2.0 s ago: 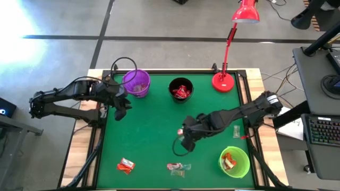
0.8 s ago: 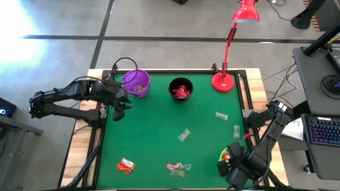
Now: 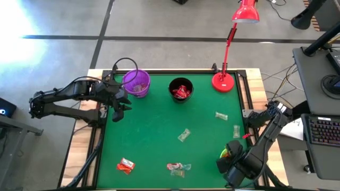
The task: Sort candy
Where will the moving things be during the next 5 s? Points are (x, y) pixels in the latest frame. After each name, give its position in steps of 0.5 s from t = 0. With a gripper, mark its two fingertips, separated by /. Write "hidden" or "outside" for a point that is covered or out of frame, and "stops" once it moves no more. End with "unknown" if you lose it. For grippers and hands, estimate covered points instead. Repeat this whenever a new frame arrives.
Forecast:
orange and white wrapped candy: (127, 163) (127, 163) (127, 163) (127, 163) (127, 163) (127, 163) (127, 163) (128, 162) (130, 161) (132, 151) (136, 131)
robot's left gripper: (132, 105)/(132, 109) (125, 116)/(126, 119) (116, 135)/(115, 139) (116, 144)/(115, 149) (124, 151)/(122, 158) (122, 159)/(120, 166) (126, 159)/(124, 166) (128, 157)/(126, 164) (127, 160)/(127, 161) (132, 155)/(132, 156) (138, 133)/(138, 133)
robot's right gripper: (233, 162)/(238, 161) (215, 144)/(219, 141) (208, 130)/(212, 127) (207, 129)/(211, 126) (207, 129)/(211, 125) (205, 130)/(208, 127) (202, 131)/(206, 129) (201, 131)/(205, 129) (202, 135)/(206, 132) (184, 138)/(187, 136) (171, 133)/(174, 130)

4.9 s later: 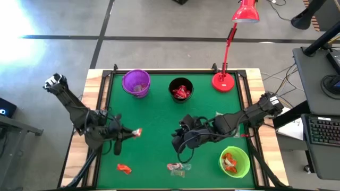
orange and white wrapped candy: (135, 133) (139, 126) (143, 119) (147, 116) (151, 114) (151, 114) (151, 114) (152, 116) (172, 129) (196, 145) (220, 161)
robot's left gripper: (137, 135)/(137, 135) (140, 127)/(140, 127) (144, 121)/(144, 121) (148, 115)/(148, 115) (152, 116)/(152, 116) (152, 113)/(152, 114) (152, 113)/(152, 113) (151, 114)/(152, 117) (149, 110)/(150, 115) stops
robot's right gripper: (172, 134)/(175, 131) (170, 131)/(172, 128) (163, 127)/(166, 123) (152, 117)/(155, 112) (150, 115)/(153, 111) (151, 114)/(153, 112) (151, 114)/(151, 114) (152, 116)/(152, 115) (158, 120)/(159, 120) (191, 137)/(191, 137) (218, 151)/(218, 151)

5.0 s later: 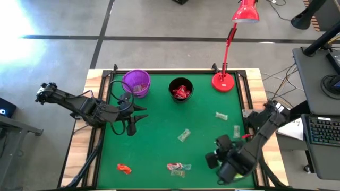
robot's left gripper: (147, 110)/(148, 115) (147, 110)/(148, 115) (147, 110)/(148, 115) (151, 113)/(152, 118) (161, 114)/(163, 119) (171, 131)/(172, 138) (176, 146)/(176, 153) (175, 158)/(175, 164) (173, 162)/(173, 169) (173, 162)/(172, 165) (172, 159)/(172, 159)
robot's right gripper: (218, 151)/(218, 151) (232, 160)/(232, 160) (233, 162)/(234, 162) (232, 162)/(235, 160) (228, 157)/(231, 154) (227, 153)/(230, 149) (226, 154)/(230, 152) (223, 158)/(227, 156) (221, 162)/(225, 160) stops

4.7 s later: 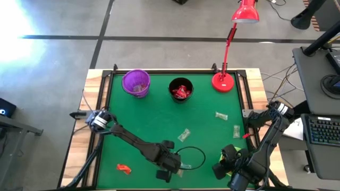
red and white wrapped candy: hidden hidden hidden (181, 124) (184, 118) (185, 115) (186, 116) (186, 116) (189, 117) (198, 122) (207, 130)
robot's left gripper: (171, 162)/(171, 162) (175, 152)/(175, 152) (178, 129)/(178, 130) (180, 124)/(180, 124) (184, 118)/(184, 118) (183, 115)/(183, 115) (186, 116)/(186, 116) (186, 111)/(186, 111) (185, 109)/(185, 115) (176, 110)/(175, 117) (163, 111)/(162, 117)
robot's right gripper: (221, 162)/(224, 161) (219, 159)/(221, 158) (204, 142)/(206, 139) (195, 128)/(199, 123) (191, 120)/(194, 114) (187, 120)/(190, 114) (186, 118)/(187, 115) (186, 117)/(186, 117) (187, 119)/(187, 119) (197, 120)/(197, 120) (209, 135)/(209, 134)

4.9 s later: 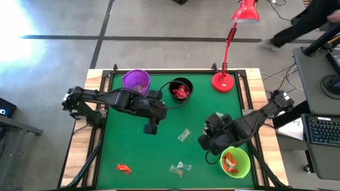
red and white wrapped candy: (207, 130) hidden hidden hidden hidden hidden hidden hidden (232, 170) stops
robot's left gripper: (166, 111)/(165, 117) (160, 111)/(159, 117) (160, 111)/(159, 117) (155, 111)/(154, 117) (145, 118)/(144, 123) (159, 132)/(157, 137) (169, 136)/(168, 142) (184, 154)/(182, 160) (186, 160)/(184, 166) (184, 162)/(183, 168) (187, 164)/(185, 170)
robot's right gripper: (205, 130)/(205, 130) (223, 151)/(223, 151) (239, 161)/(239, 161) (237, 163)/(241, 162) (231, 156)/(237, 155) (223, 149)/(229, 148) (223, 149)/(228, 146) (224, 150)/(227, 145) (230, 152)/(233, 148) stops

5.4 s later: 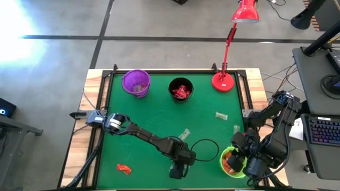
clear bluish wrapped candy: (184, 166) (184, 166) hidden hidden (176, 119) (170, 97) (164, 82) (158, 74) (159, 76) (162, 73) (163, 72)
robot's left gripper: (184, 163)/(183, 169) (183, 165)/(183, 166) (181, 157)/(181, 157) (180, 139)/(180, 139) (173, 117)/(173, 117) (168, 97)/(168, 97) (162, 83)/(162, 83) (156, 75)/(156, 75) (157, 78)/(157, 78) (159, 75)/(159, 75) (160, 73)/(160, 73)
robot's right gripper: (231, 152)/(234, 147) (230, 151)/(233, 146) (229, 150)/(231, 146) (221, 146)/(223, 140) (208, 123)/(211, 118) (195, 108)/(198, 104) (176, 101)/(180, 96) (165, 93)/(169, 89) (163, 81)/(167, 78) (161, 76)/(166, 73) (157, 77)/(160, 75)

